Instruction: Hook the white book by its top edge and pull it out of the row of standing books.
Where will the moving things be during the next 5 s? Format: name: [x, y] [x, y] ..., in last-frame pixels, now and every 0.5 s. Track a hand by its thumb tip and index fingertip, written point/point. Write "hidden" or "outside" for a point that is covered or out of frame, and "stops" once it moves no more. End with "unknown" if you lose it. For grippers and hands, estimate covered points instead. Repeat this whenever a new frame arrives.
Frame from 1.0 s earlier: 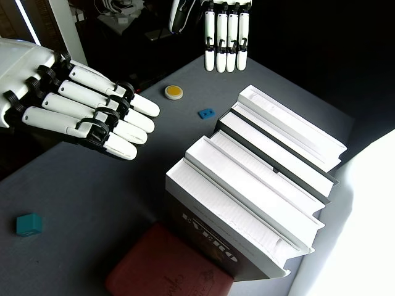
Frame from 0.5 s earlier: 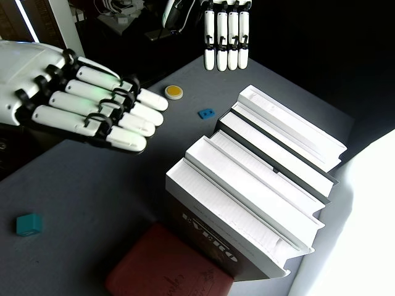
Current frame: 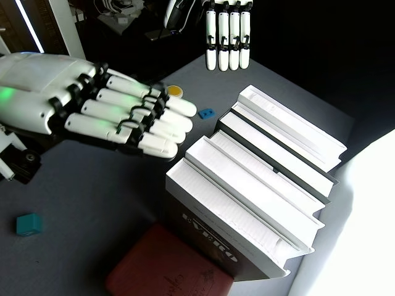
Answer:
white hardcover book: [239, 212] [239, 212] [239, 212] [235, 208] [222, 196] [203, 179] [192, 173] [189, 179] [187, 185] [185, 186] [183, 187]
left robot hand: [142, 91]/[194, 112] [156, 107]/[209, 128] [169, 122]/[224, 143] [166, 126]/[222, 146] [139, 112]/[195, 127] [115, 96]/[165, 104] [99, 95]/[144, 102] [94, 110]/[133, 120] [92, 118]/[127, 129] [88, 109]/[124, 118] [85, 95]/[123, 102]
right robot hand: [169, 27]/[211, 69] [172, 28]/[215, 69] [175, 29]/[220, 70] [176, 29]/[222, 69] [176, 30]/[220, 69] stops

